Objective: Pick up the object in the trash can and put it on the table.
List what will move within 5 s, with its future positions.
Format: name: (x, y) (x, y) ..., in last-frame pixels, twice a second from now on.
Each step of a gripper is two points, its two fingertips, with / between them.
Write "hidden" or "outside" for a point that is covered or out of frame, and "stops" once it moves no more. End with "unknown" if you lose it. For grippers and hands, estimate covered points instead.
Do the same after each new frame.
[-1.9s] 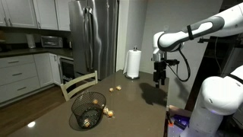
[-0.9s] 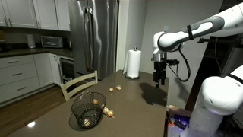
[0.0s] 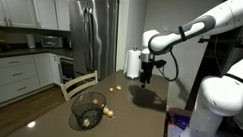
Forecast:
gripper: (149, 84)/(144, 88) (132, 82)/(127, 88) (115, 84)/(111, 92) (103, 90)/(100, 100) (96, 94)/(92, 104) (94, 98)/(91, 108) (92, 101)/(90, 110) (92, 106)/(90, 113) (92, 111)/(90, 119) (88, 117)/(88, 127) (87, 119)/(86, 127)

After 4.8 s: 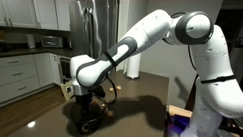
small golden onion: (85, 128) (85, 126) (85, 124) (85, 117) (85, 105) (89, 94) (95, 82) (103, 81) (107, 86) (109, 89) (109, 93)
gripper: (87, 119)/(87, 128) (86, 120)/(86, 124) (86, 121)/(86, 123) (86, 118)/(86, 119) (86, 105)/(86, 106) (87, 88)/(87, 89) (95, 79)/(95, 79) (106, 80)/(105, 81) (109, 85)/(108, 86) (110, 87)/(109, 89) (112, 85)/(107, 90)

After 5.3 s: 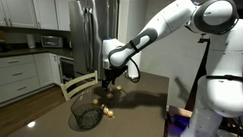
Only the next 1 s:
gripper: (113, 85)/(106, 91) (117, 85)/(110, 92) (120, 83)/(114, 89)

